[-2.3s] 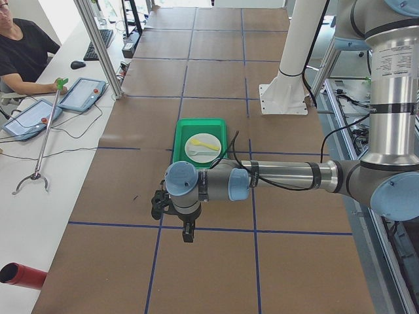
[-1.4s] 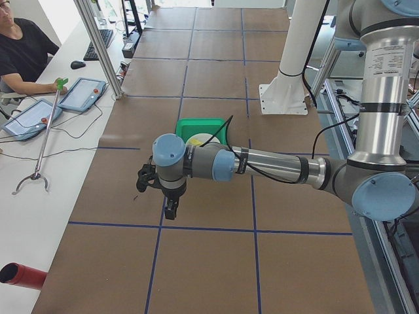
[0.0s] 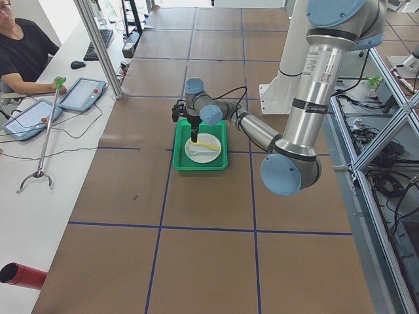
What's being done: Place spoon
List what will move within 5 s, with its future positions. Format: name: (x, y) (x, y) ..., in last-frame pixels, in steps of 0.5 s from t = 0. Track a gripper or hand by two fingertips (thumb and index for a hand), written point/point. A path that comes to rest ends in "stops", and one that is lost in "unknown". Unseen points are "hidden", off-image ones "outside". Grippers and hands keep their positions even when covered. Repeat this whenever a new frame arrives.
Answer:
yellow plastic spoon: (204, 145) (204, 145) (204, 145) (204, 144) (204, 143) (204, 142) (201, 135) (198, 127) (197, 122) (201, 123) (201, 125)
green-handled reacher tool: (47, 135) (55, 132) (65, 129) (74, 126) (75, 127) (75, 128) (76, 128) stops
robot gripper: (194, 143)/(194, 140) (199, 147)/(200, 145) (200, 148)/(201, 146) (201, 149)/(202, 146) (201, 146)/(202, 144) (202, 144)/(202, 142) (200, 136)/(200, 135) (197, 129)/(197, 127) (197, 123)/(197, 122) (200, 125)/(200, 124) (200, 125)/(200, 124)
human hand: (60, 84)/(66, 89) (61, 84)/(67, 88) (61, 83)/(67, 87) (60, 83)/(67, 87) (59, 81)/(66, 88) (58, 80)/(66, 89) (59, 79)/(66, 89) (61, 78)/(67, 88) stops

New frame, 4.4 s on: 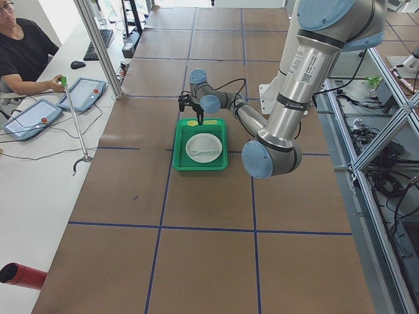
robot gripper: (200, 125)/(200, 124) (200, 125)/(200, 124) (200, 126)/(200, 124) (198, 128)/(198, 126) (185, 142)/(186, 140) (172, 156)/(174, 153) (171, 180)/(172, 176) (179, 210)/(180, 207) (187, 241)/(187, 237) (189, 249)/(189, 246) (189, 249)/(189, 245)

